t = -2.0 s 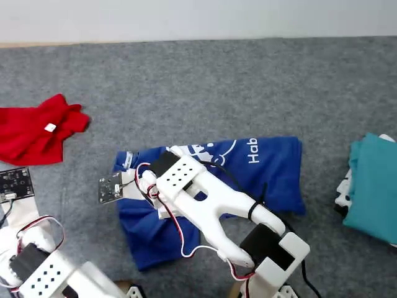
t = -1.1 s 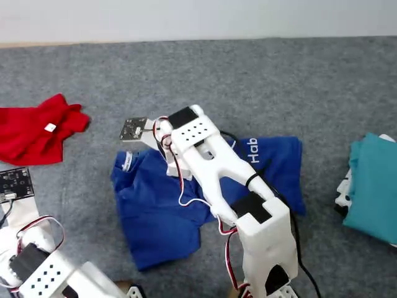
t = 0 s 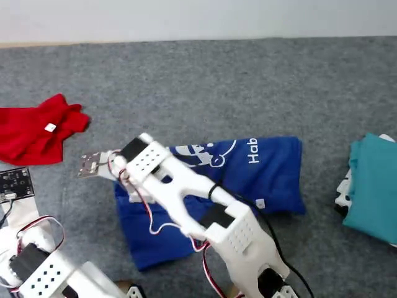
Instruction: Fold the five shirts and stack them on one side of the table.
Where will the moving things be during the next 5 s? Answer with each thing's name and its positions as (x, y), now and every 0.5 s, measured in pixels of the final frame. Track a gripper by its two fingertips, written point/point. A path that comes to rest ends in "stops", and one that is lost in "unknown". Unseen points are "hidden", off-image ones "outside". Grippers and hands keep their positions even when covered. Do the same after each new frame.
left gripper: (53, 250)/(48, 251) (37, 259)/(33, 261) (9, 289)/(5, 292) stops
right gripper: (139, 191)/(140, 185) (135, 187)/(137, 181) (142, 196)/(145, 190) (156, 214)/(159, 207) (170, 232)/(172, 224) (172, 252)/(173, 240) (166, 258)/(166, 242) (164, 258)/(163, 241) (162, 257)/(161, 241) (159, 248)/(159, 243) (158, 240)/(159, 236)

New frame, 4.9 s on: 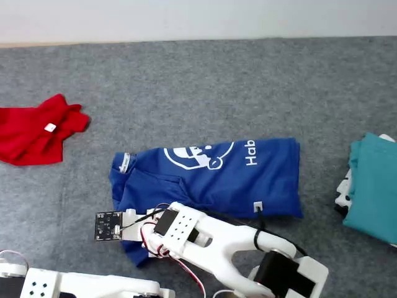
blue printed shirt: (200, 189) (205, 182) (207, 179) (207, 179) (207, 179) (208, 178) (208, 177) (210, 175) stops
right gripper: (157, 248)/(158, 243) (161, 208)/(163, 204) (165, 186)/(167, 182) (160, 186)/(163, 181) (159, 178)/(163, 172) (157, 166)/(161, 161) (140, 178)/(143, 172) (150, 164)/(153, 158) (141, 167)/(144, 161) (147, 152)/(150, 147) (150, 146)/(154, 141)

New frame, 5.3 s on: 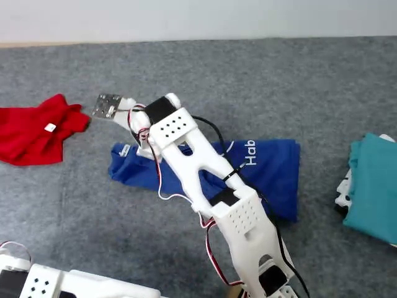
blue printed shirt: (210, 173) (210, 174) (208, 176) (208, 176) (208, 176) (208, 176) (208, 176) (208, 176) (207, 176) (204, 182) (200, 187)
left gripper: (12, 283)/(9, 286) (12, 283)/(9, 286) (12, 283)/(9, 286) (28, 267)/(24, 269) (48, 242)/(43, 243) (86, 188)/(81, 187) (125, 164)/(119, 159) (149, 157)/(134, 146) (146, 174)/(136, 161) (146, 183)/(139, 172) (146, 192)/(142, 183)
right gripper: (147, 151)/(150, 146) (146, 160)/(150, 155) (131, 186)/(134, 181) (154, 160)/(157, 156) (189, 142)/(193, 139) (267, 162)/(272, 160) (299, 203)/(304, 202) (312, 223)/(317, 223) stops

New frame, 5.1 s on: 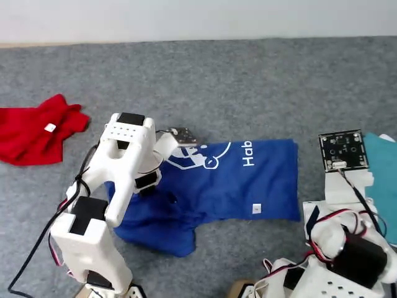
left gripper: (146, 194)/(142, 186) (141, 185)/(137, 177) (139, 177)/(133, 167) (142, 178)/(131, 163) (150, 209)/(146, 193) (160, 249)/(160, 230) (163, 253)/(164, 236) (162, 238)/(163, 232) (159, 208)/(158, 204) (156, 195)/(154, 191) (149, 186)/(145, 175)

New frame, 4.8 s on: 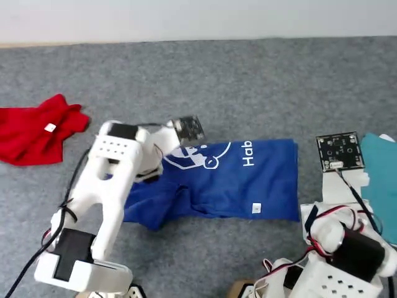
left gripper: (151, 181)/(147, 174) (147, 193)/(143, 176) (150, 232)/(148, 214) (154, 229)/(152, 215) (149, 209)/(147, 200) (140, 178)/(138, 174) (131, 165)/(127, 160) (134, 169)/(126, 158) (140, 178)/(134, 165) (138, 176)/(133, 165) (140, 173)/(135, 164)

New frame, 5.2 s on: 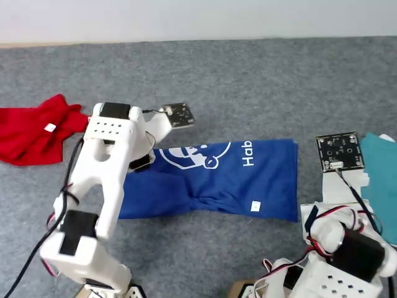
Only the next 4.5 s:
blue printed shirt: (204, 180) (204, 180) (204, 180) (204, 180) (204, 180) (204, 181) (231, 178) (227, 177) (214, 177) (201, 178)
left gripper: (140, 171)/(136, 164) (103, 158)/(99, 155) (22, 194)/(17, 194) (22, 195)/(17, 195) (21, 196)/(16, 196) (24, 197)/(19, 197) stops
right gripper: (311, 227)/(316, 226) (304, 210)/(310, 210) (276, 174)/(283, 173) (272, 164)/(281, 164) (268, 154)/(278, 155) (270, 155)/(276, 155) (304, 147)/(308, 148) (270, 148)/(274, 148) (217, 151)/(221, 149) (179, 160)/(184, 156)

